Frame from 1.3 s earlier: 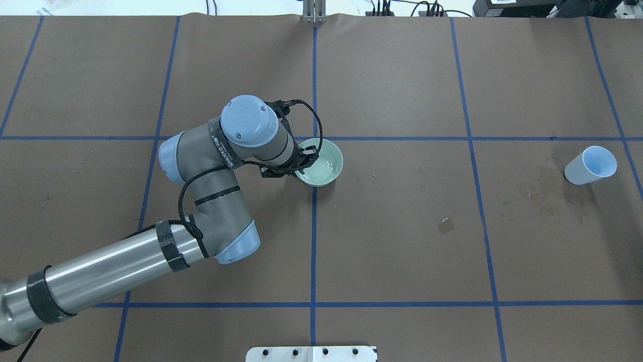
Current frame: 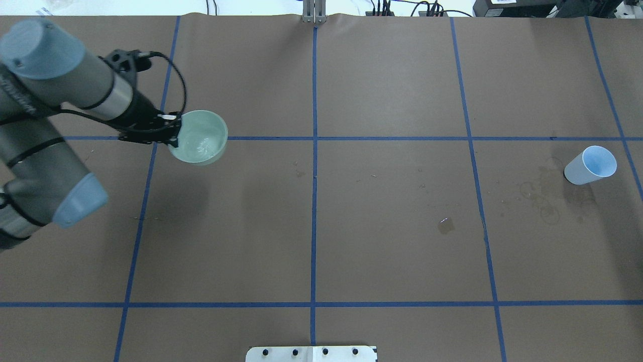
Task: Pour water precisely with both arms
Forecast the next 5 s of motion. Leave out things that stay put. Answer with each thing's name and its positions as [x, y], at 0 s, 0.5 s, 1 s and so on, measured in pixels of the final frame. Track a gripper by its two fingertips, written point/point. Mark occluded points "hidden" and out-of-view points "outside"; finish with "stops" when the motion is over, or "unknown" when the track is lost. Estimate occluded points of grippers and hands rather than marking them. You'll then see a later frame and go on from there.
pale green bowl: [198, 138] [129, 156] [68, 174] [62, 182] stops
robot's left gripper: [180, 143]/[181, 143] [79, 157]/[80, 156] [47, 176]/[48, 176] [42, 184]/[43, 184] [40, 187]/[41, 187] [40, 187]/[41, 187] [25, 176]/[47, 175] [17, 159]/[52, 156] outside/[2, 113] outside outside

